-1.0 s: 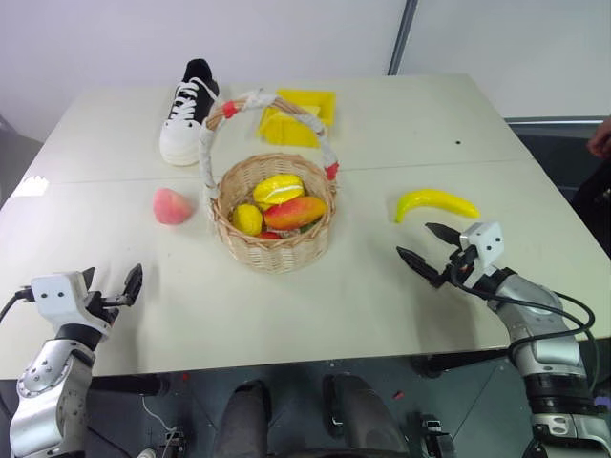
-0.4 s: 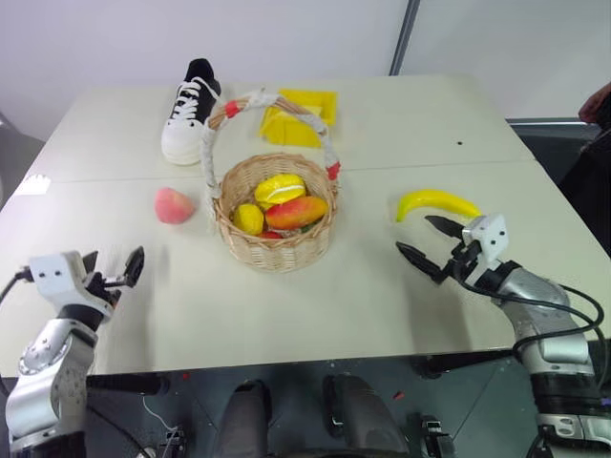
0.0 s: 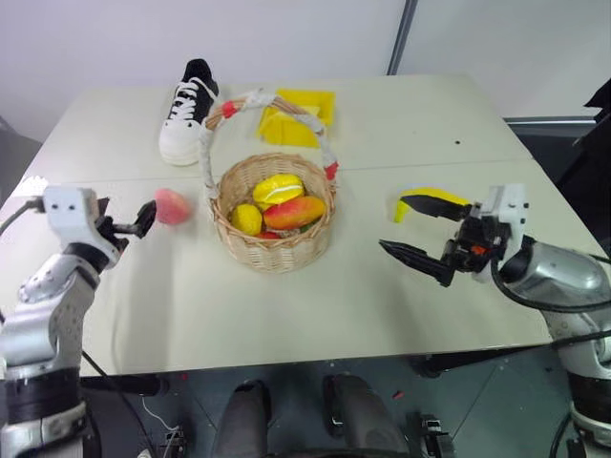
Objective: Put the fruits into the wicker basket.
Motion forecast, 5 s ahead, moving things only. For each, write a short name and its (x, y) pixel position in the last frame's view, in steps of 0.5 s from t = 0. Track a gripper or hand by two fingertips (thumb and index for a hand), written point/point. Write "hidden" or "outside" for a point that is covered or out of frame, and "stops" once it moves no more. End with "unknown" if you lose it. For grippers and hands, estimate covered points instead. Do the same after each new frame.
pink peach: (173, 206) (173, 206) (156, 209) (215, 213) (275, 217) (301, 227) stops
yellow banana: (436, 201) (436, 201) (436, 201) (438, 202) (440, 202) (439, 202) (437, 200) (378, 197) (283, 189) (279, 202) (269, 204)
left gripper: (109, 198)/(155, 200) (153, 189)/(191, 195) (136, 199)/(169, 202) (200, 193)/(229, 212) (263, 186)/(290, 221) (279, 200)/(304, 241) (283, 202)/(306, 245) (249, 203)/(275, 242) (205, 206)/(234, 239) (203, 206)/(233, 239) (221, 202)/(251, 236)
right gripper: (378, 240)/(400, 198) (317, 252)/(334, 195) (315, 258)/(332, 200) (355, 237)/(378, 190) (396, 217)/(424, 180) (423, 211)/(446, 186) (436, 206)/(452, 190) (383, 203)/(398, 188) (295, 198)/(310, 179) (293, 236)/(314, 187) (319, 173)/(344, 154)
human hand: outside (589, 195)/(598, 207) (558, 182)/(571, 198) (563, 165)/(577, 177) (569, 148)/(582, 156) (567, 110)/(576, 120) (549, 114)/(558, 123) (560, 137)/(568, 147) (591, 164)/(598, 176) (582, 150)/(597, 165) outside

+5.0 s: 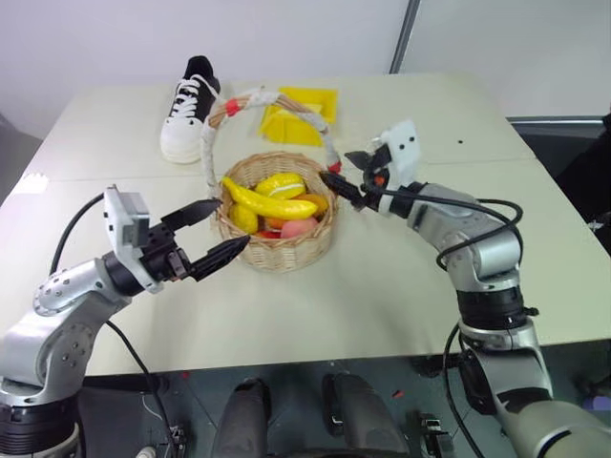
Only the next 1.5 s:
pink peach: (305, 229) (336, 210) (382, 197) (428, 185)
yellow banana: (269, 204) (326, 179) (377, 169) (428, 158)
wicker basket: (275, 200) (337, 179) (389, 169) (441, 159)
yellow starfruit: (280, 190) (335, 173) (392, 166) (448, 159)
red-orange mango: (295, 212) (339, 198) (389, 188) (440, 178)
yellow lemon: (247, 219) (300, 184) (353, 172) (406, 159)
left gripper: (221, 202)/(251, 236) (237, 202)/(264, 239) (214, 213)/(244, 241) (191, 224)/(224, 244)
right gripper: (319, 173)/(344, 154) (392, 157)/(406, 152) (410, 192)/(433, 179) (428, 227)/(460, 206)

